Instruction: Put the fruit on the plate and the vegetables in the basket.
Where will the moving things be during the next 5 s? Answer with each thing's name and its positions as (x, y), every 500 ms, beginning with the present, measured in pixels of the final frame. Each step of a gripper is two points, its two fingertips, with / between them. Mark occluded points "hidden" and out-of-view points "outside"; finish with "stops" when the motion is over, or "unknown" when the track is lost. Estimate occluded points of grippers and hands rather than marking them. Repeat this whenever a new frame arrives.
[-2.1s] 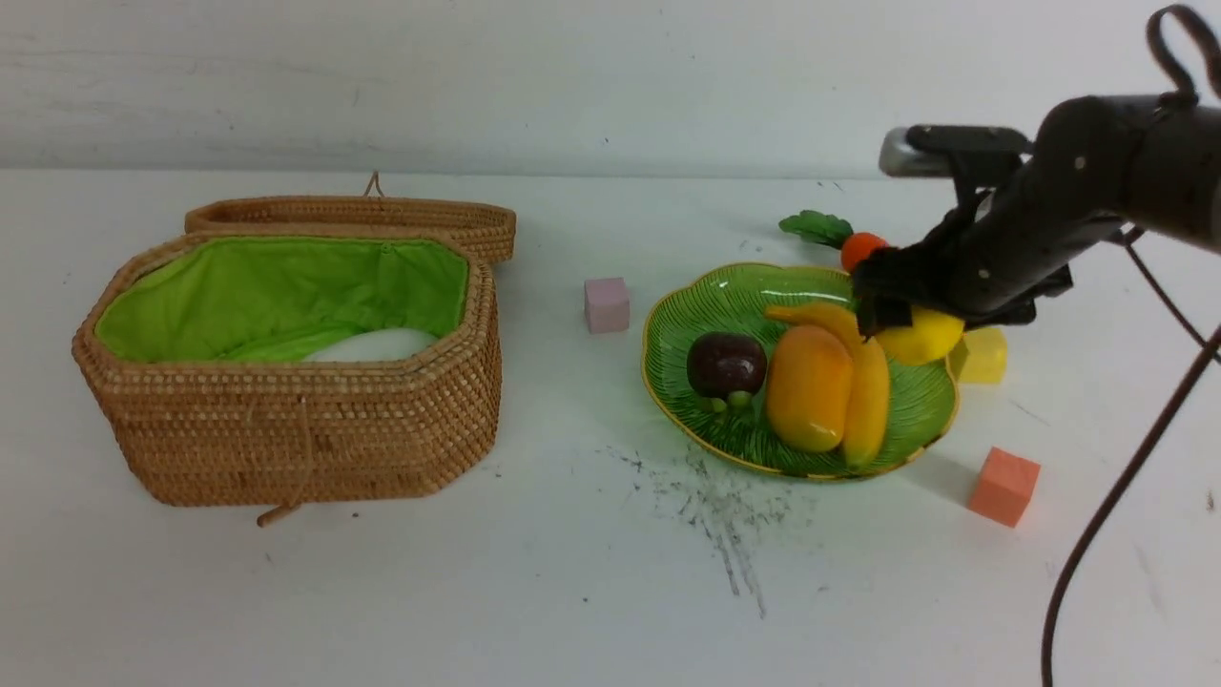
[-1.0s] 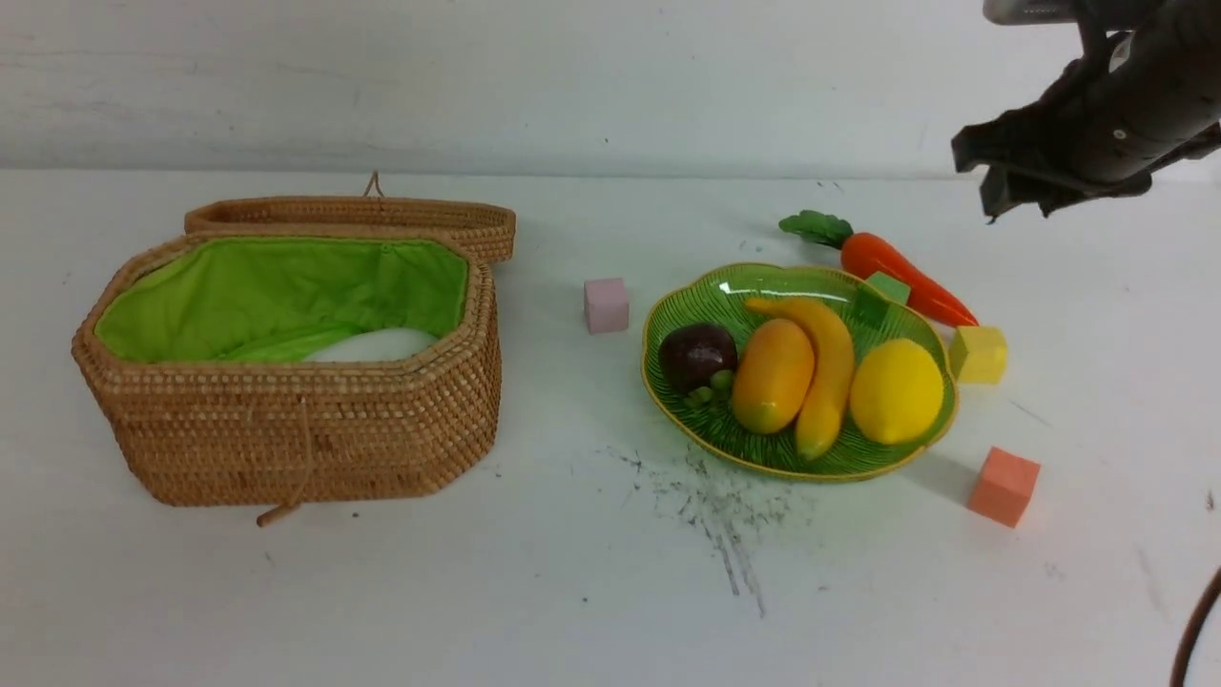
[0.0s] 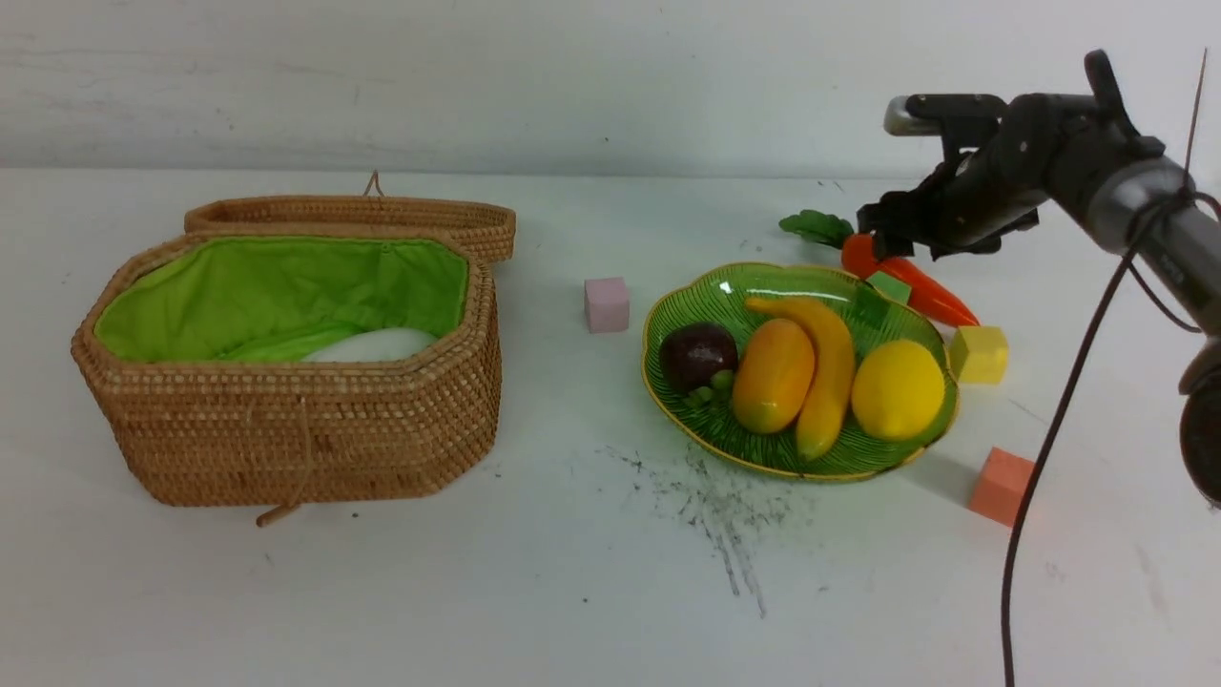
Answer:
orange carrot with green leaves: (885, 267) (885, 266) (885, 259) (890, 245) (903, 217) (931, 166) (927, 158) (387, 160) (225, 272) (302, 330) (307, 328)
green cube: (881, 298) (881, 297) (880, 296) (882, 293) (888, 287) (912, 302) (910, 302) (910, 302) (910, 302) hidden hidden
robot's right gripper: (877, 251)/(930, 248) (868, 268)/(919, 265) (872, 269)/(909, 267) (876, 268)/(908, 266) (884, 251)/(918, 249) (921, 166)/(958, 163) (900, 151)/(938, 150) (376, 167)/(413, 147) (200, 269)/(241, 223) (342, 220)/(404, 167) (645, 163)/(646, 162)

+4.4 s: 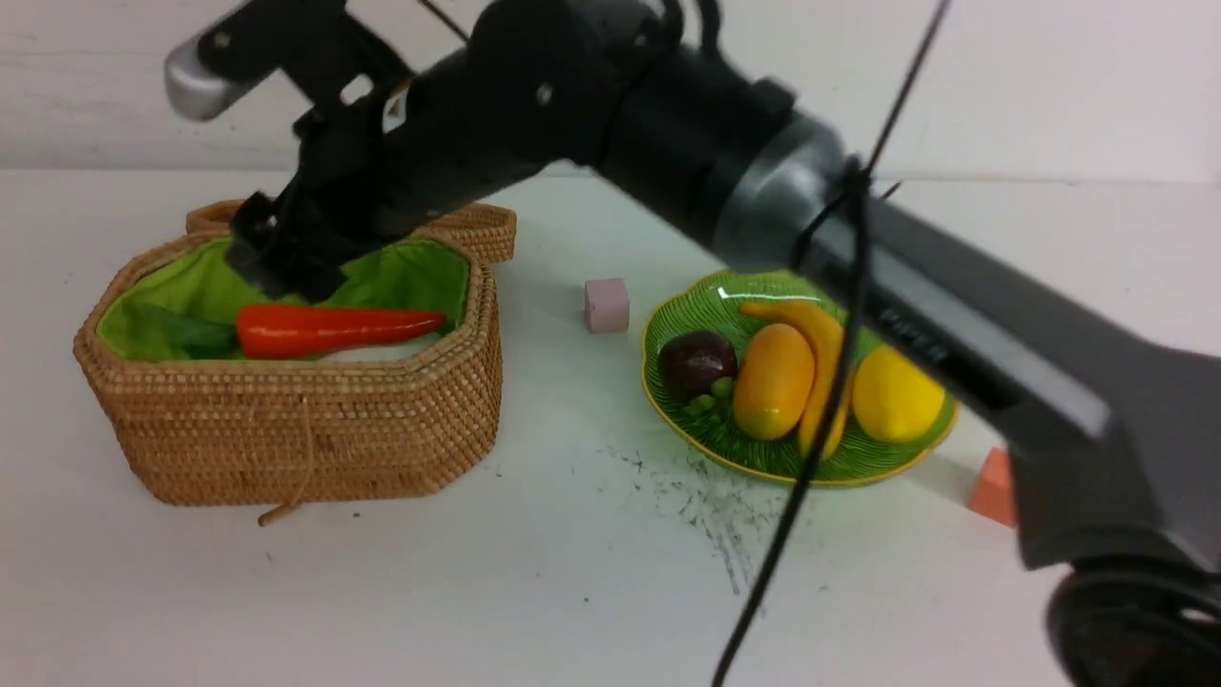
robot's left gripper: outside outside (16, 665)/(16, 665) (23, 672)/(23, 672) (23, 673)/(24, 674) (23, 672)/(25, 675) (22, 671)/(26, 675) (20, 670)/(27, 676) (6, 648)/(9, 651) (38, 674)/(38, 674) outside
robot's right gripper: (256, 247)/(329, 176) (576, 134)/(576, 134) (982, 487)/(986, 485) (1160, 547)/(1167, 542) outside outside outside stops

